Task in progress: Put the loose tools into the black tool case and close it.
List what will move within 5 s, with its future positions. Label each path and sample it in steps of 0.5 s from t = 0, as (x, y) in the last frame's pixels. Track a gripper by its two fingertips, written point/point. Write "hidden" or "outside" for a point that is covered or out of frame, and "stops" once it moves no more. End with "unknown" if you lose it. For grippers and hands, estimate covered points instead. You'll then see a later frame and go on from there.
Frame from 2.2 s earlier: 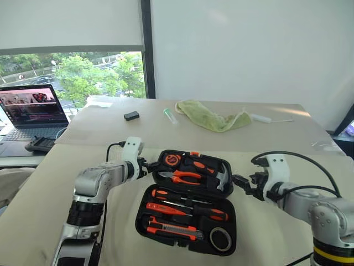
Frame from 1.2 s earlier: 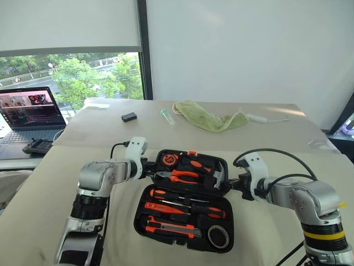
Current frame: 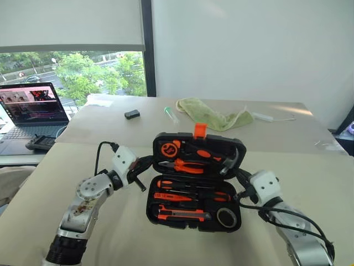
black tool case with orange latch: (195, 182) (195, 191) (194, 199) (192, 211) (189, 207) (186, 203) (181, 193) (181, 188) (181, 184) stops
left gripper: (157, 156)/(158, 158) (146, 161)/(151, 166) (133, 154)/(145, 162) (133, 151)/(145, 156) (136, 170)/(143, 174) (138, 188)/(141, 191) (144, 190)/(145, 193) (161, 179)/(163, 182) (178, 167)/(181, 170) (180, 178)/(183, 181) (179, 180)/(183, 183)
right gripper: (231, 169)/(234, 167) (232, 179)/(236, 176) (236, 190)/(241, 188) (240, 213)/(247, 202) (233, 209)/(238, 201) (226, 205)/(229, 199) (216, 191)/(219, 188) (211, 195)/(214, 192) (207, 198)/(210, 196) (189, 209)/(191, 206) (179, 215)/(182, 213)

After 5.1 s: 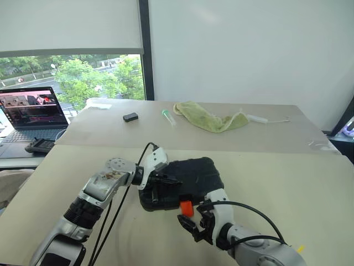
left gripper: (179, 180)/(183, 183) (180, 180)/(183, 183) (181, 180)/(184, 182) (183, 178)/(186, 180) (185, 176)/(189, 178) (188, 173)/(192, 176) (188, 173)/(192, 175) (187, 172)/(191, 174) (185, 171)/(189, 173) (177, 167)/(181, 171) (131, 185)/(142, 199)
right gripper: (177, 217)/(180, 214) (178, 216)/(180, 213) (179, 214)/(182, 212) (181, 211)/(183, 209) (182, 207)/(185, 205) (185, 207)/(188, 204) (196, 204)/(199, 202) (193, 201)/(196, 198) (186, 198)/(189, 195) (201, 195)/(208, 189) (245, 229)/(261, 209)

